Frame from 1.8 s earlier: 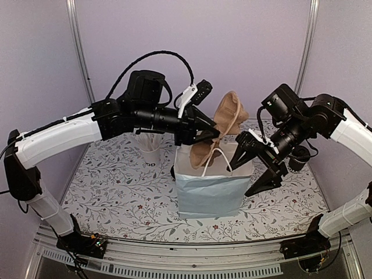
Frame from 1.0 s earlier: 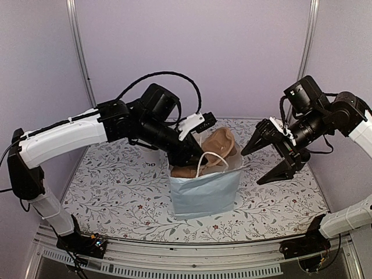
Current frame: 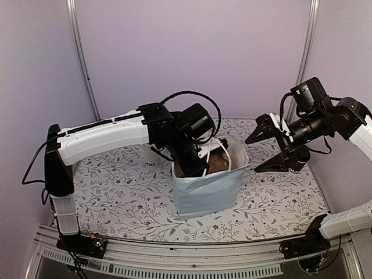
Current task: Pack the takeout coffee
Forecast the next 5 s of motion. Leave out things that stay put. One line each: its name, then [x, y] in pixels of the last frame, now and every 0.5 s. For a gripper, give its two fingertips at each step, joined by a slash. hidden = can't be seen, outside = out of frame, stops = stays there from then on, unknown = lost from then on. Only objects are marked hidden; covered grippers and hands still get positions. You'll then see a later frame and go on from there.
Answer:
light blue paper bag: [209, 178] [203, 182] [202, 183] [200, 184] [199, 184] [199, 185] [199, 192] [195, 190] [185, 180] [176, 172] [176, 172]
robot's left gripper: [201, 172]/[205, 179] [199, 170]/[204, 177] [198, 180]/[202, 187] [197, 188]/[201, 194] [195, 198]/[199, 205] [195, 187]/[202, 199] [198, 177]/[206, 190] [200, 162]/[209, 176] [200, 149]/[209, 162] [196, 155]/[203, 165] [158, 130]/[166, 145]
robot's right gripper: [255, 170]/[247, 143] [243, 137]/[242, 118] [235, 153]/[233, 140] [236, 160]/[233, 147] [236, 162]/[233, 149] [239, 162]/[235, 149] [242, 162]/[238, 147] stops

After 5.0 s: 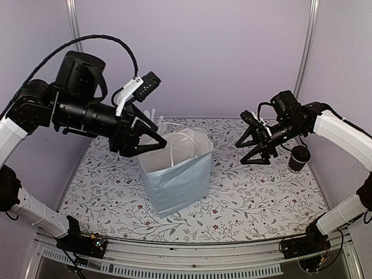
light blue paper bag: [176, 172] [176, 172] [186, 183] [196, 194] [207, 204] [205, 202] [198, 176] [189, 173] [190, 174] [191, 175] [191, 162]
brown cardboard cup carrier: hidden hidden hidden hidden [194, 197] [194, 195] [194, 186] hidden hidden hidden hidden
robot's left gripper: [158, 130]/[166, 145] [143, 133]/[158, 145] [156, 140]/[164, 146] [179, 150]/[179, 150] [196, 189]/[196, 189] [196, 189]/[196, 189] [180, 143]/[180, 143] [175, 142]/[183, 149] [169, 131]/[178, 138] [178, 139]/[178, 139] [178, 116]/[178, 116]
robot's right gripper: [242, 162]/[236, 147] [242, 162]/[237, 146] [243, 162]/[237, 146] [242, 163]/[238, 147] [246, 171]/[244, 156] [250, 169]/[248, 152] [251, 168]/[249, 151] [251, 159]/[248, 140] [221, 165]/[215, 145] [204, 165]/[204, 165] [205, 147]/[205, 147]

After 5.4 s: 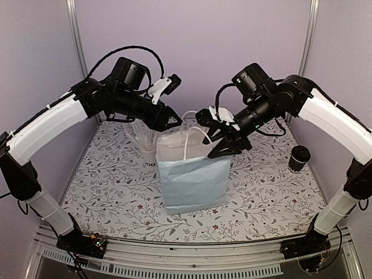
black lidded coffee cup: [299, 159] [299, 159] [299, 159] [299, 159] [299, 159] [299, 159] [299, 159] [299, 160] [299, 153] [271, 120] [244, 120]
robot's left gripper: [172, 116]/[181, 123] [151, 107]/[165, 118] [128, 113]/[147, 122] [118, 110]/[137, 118] [120, 110]/[138, 118] [120, 110]/[138, 118] [120, 110]/[138, 118] [122, 111]/[139, 119] [126, 114]/[143, 123] [151, 113]/[161, 126] [163, 126]/[172, 138]
robot's right gripper: [209, 157]/[205, 144] [234, 144]/[231, 121] [280, 141]/[289, 131] [297, 149]/[309, 141] [295, 151]/[308, 144] [295, 154]/[307, 148] [296, 154]/[307, 149] [297, 156]/[308, 150] [298, 154]/[308, 149] [280, 114]/[288, 105] [257, 118]/[255, 102]

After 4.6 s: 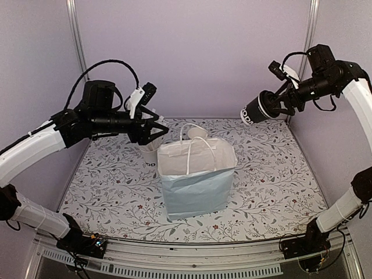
light blue paper bag: [196, 177] [196, 177] [196, 177] [198, 180] [199, 183] [201, 187] [208, 203] [209, 212] [209, 210] [210, 213] [212, 213]
brown cardboard cup carrier: hidden hidden hidden hidden hidden [195, 198] [200, 203] [204, 204] stops
black lidded coffee cup: [260, 108] [238, 125] [223, 145] [218, 159] [213, 172] [209, 186] [216, 201] [220, 203] stops
robot's left gripper: [159, 118]/[168, 131] [164, 126]/[173, 138] [157, 118]/[169, 129] [156, 133]/[168, 141] [163, 139]/[173, 148] [167, 124]/[179, 133] [174, 140]/[184, 149] [179, 147]/[187, 156] [184, 158]/[191, 166] [189, 163]/[193, 171] [191, 167]/[194, 175]
robot's right gripper: [270, 108]/[275, 97] [256, 125]/[251, 108] [241, 146]/[235, 126] [219, 157]/[215, 138] [212, 170]/[207, 150] [218, 186]/[210, 164] [227, 204]/[216, 182] [235, 212]/[223, 193] [228, 202]/[217, 182] [229, 204]/[219, 185] [229, 205]/[219, 186]

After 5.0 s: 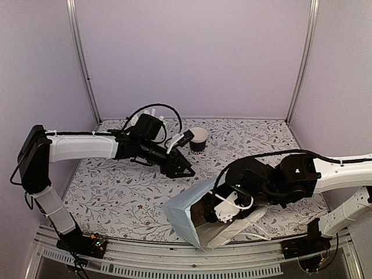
light blue paper bag: [212, 213] [211, 212] [209, 211] [207, 210] [205, 207] [206, 203] [207, 199] [206, 200] [204, 201] [202, 200] [202, 197]
brown cardboard cup carrier: [205, 205] [204, 205] [202, 205] [200, 205] [200, 213] [201, 219] hidden hidden hidden hidden [199, 216]
robot's left gripper: [191, 167]/[194, 175] [191, 168]/[194, 176] [190, 171]/[194, 178] [187, 169]/[192, 176] [181, 157]/[186, 164] [180, 156]/[185, 164] [180, 155]/[185, 162] [179, 153]/[184, 160] [178, 152]/[183, 160] [177, 151]/[182, 158] [173, 142]/[178, 150]
robot's right gripper: [229, 205]/[219, 186] [226, 205]/[216, 186] [223, 208]/[212, 190] [218, 205]/[208, 187] [218, 209]/[207, 191] [223, 214]/[213, 197] [222, 211]/[213, 196] [222, 211]/[213, 196] [219, 213]/[212, 197] [218, 211]/[212, 195] [214, 207]/[205, 182]

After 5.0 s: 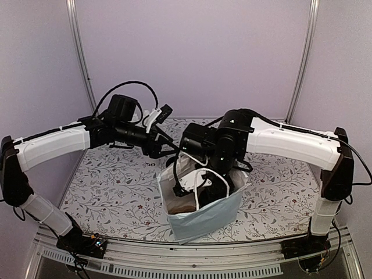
light blue paper bag: [202, 197] [205, 196] [208, 198] [219, 208] [219, 209] [219, 205] [226, 172] [216, 181] [218, 186] [222, 209] [234, 240]
brown cardboard cup carrier: [199, 216] [201, 213] [203, 213] hidden hidden hidden [221, 181] [212, 196] [210, 201] [214, 211] [221, 225]
black lidded coffee cup: [215, 200] [217, 197] [219, 198] hidden hidden hidden [237, 171] [225, 188] [227, 194] [233, 210] [239, 225]
robot's left gripper: [172, 141]/[178, 150] [166, 139]/[169, 151] [175, 155]/[180, 165] [180, 157]/[186, 166] [183, 151]/[190, 162] [198, 168]/[199, 170] [205, 146]/[205, 146] [199, 153]/[199, 153] [201, 156]/[201, 156] [215, 183]/[215, 184] [220, 218]/[220, 218]
robot's right gripper: [215, 206]/[205, 181] [215, 206]/[204, 179] [216, 207]/[206, 181] [216, 203]/[202, 174] [215, 195]/[201, 164] [217, 191]/[204, 159] [229, 166]/[218, 131] [240, 185]/[227, 160] [258, 117]/[260, 91] [266, 139]/[275, 121] [259, 142]/[268, 125]

